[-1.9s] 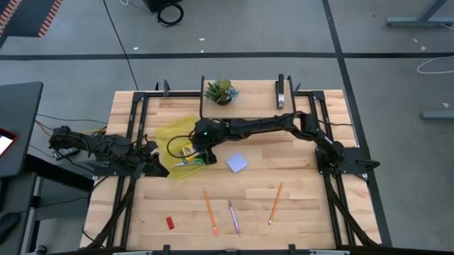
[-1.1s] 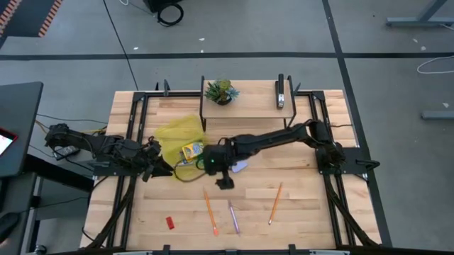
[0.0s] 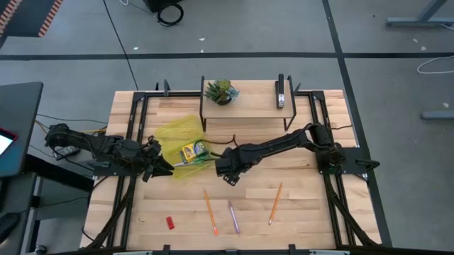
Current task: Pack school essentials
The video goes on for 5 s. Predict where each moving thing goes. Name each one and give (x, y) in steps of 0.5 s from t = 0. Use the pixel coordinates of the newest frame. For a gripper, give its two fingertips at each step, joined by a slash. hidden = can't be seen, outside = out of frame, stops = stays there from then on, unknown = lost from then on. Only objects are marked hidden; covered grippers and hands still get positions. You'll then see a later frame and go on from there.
robot's right gripper: (234, 173)/(245, 159) (229, 172)/(242, 160) (222, 171)/(236, 162) (223, 165)/(236, 154) (224, 167)/(238, 157) (228, 166)/(241, 156) (232, 169)/(245, 159) stops

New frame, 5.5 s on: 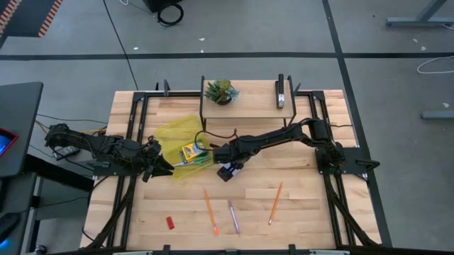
lavender sticky note pad: (230, 167) (224, 166) (219, 166) (213, 164) (208, 156) (203, 149) (197, 146) (192, 146) (192, 135) (193, 145) (192, 148)
robot's left gripper: (174, 169)/(173, 174) (174, 169)/(173, 174) (174, 169)/(173, 174) (174, 168)/(173, 173) (174, 168)/(173, 173) (174, 168)/(173, 173) (174, 168)/(173, 173) (174, 171)/(169, 177) (168, 179)/(163, 184) stops
robot's right gripper: (227, 174)/(238, 164) (221, 174)/(232, 163) (216, 173)/(228, 162) (209, 173)/(220, 164) (197, 165)/(209, 157) (196, 156)/(208, 147) (194, 151)/(206, 143) (188, 157)/(201, 148) (187, 147)/(200, 138) (191, 151)/(204, 142) (192, 149)/(204, 138)

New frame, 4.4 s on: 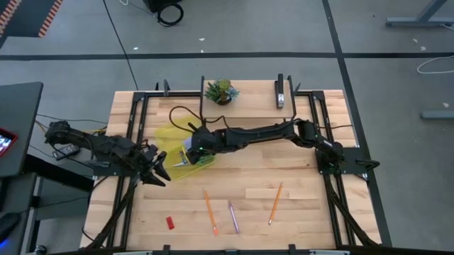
lavender sticky note pad: (194, 145) (192, 147) (190, 150) (189, 152) (192, 151) (196, 150) (196, 150) (196, 149) (195, 152) stops
robot's right gripper: (190, 151)/(202, 142) (192, 151)/(204, 140) (183, 140)/(197, 129) (185, 159)/(198, 150) (193, 158)/(206, 149) (194, 159)/(207, 150) (193, 156)/(205, 148) (192, 156)/(205, 148) (191, 156)/(204, 148) (192, 163)/(197, 147) (201, 164)/(199, 146)

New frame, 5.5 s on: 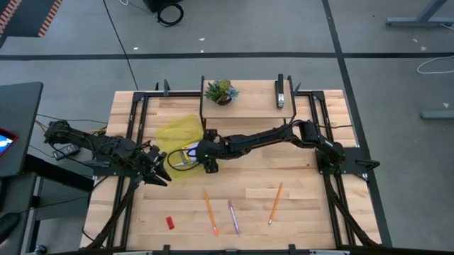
robot's left gripper: (171, 181)/(167, 186) (171, 181)/(167, 185) (170, 182)/(167, 186) (172, 188)/(170, 193) (182, 189)/(180, 194) (192, 189)/(188, 197) (205, 197)/(199, 205) (217, 207)/(209, 214) (215, 216)/(207, 221) (215, 218)/(207, 222) (221, 227)/(213, 230)
robot's right gripper: (202, 158)/(202, 141) (202, 154)/(204, 137) (196, 158)/(199, 140) (214, 164)/(218, 147) (220, 168)/(222, 151) (227, 158)/(230, 141) (233, 153)/(236, 135) (239, 163)/(241, 144) (256, 139)/(262, 120) (261, 131)/(268, 112) (260, 129)/(268, 112)

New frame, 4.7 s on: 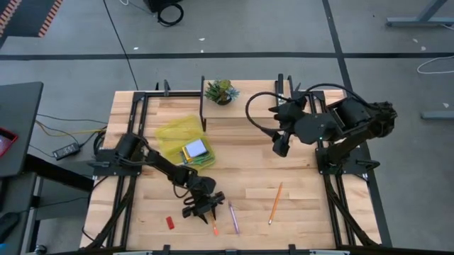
orange pencil with eraser cap: (211, 212) (211, 212) (211, 212) (212, 206) (213, 196) (215, 186) (214, 181) (212, 175) (208, 164) (199, 160) (191, 157)
robot's left gripper: (216, 221)/(208, 224) (220, 228)/(213, 230) (215, 229)/(215, 229) (218, 227)/(216, 228) (225, 219)/(223, 221) (230, 201)/(229, 202) (230, 191)/(229, 192) (230, 181)/(230, 182) (226, 166)/(226, 168) (216, 161)/(216, 162) (209, 156)/(209, 158)
robot's right gripper: (260, 129)/(268, 111) (260, 129)/(268, 112) (260, 129)/(269, 111) (260, 129)/(269, 110) (261, 126)/(269, 107) (259, 124)/(268, 105) (260, 124)/(268, 105) (260, 124)/(268, 105) (266, 119)/(274, 99) (275, 111)/(284, 91) (277, 108)/(286, 90)

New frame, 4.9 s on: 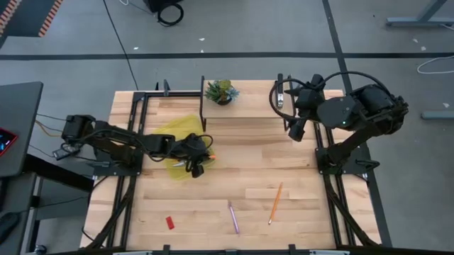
robot's left gripper: (210, 156)/(210, 158) (207, 154)/(208, 155) (204, 156)/(205, 158) (204, 154)/(206, 159) (198, 161)/(200, 166) (181, 166)/(183, 172) (176, 166)/(178, 172) (179, 168)/(180, 171) (183, 170)/(184, 171) (185, 169)/(187, 172) (185, 165)/(189, 172)
robot's right gripper: (275, 112)/(284, 93) (282, 105)/(290, 88) stops

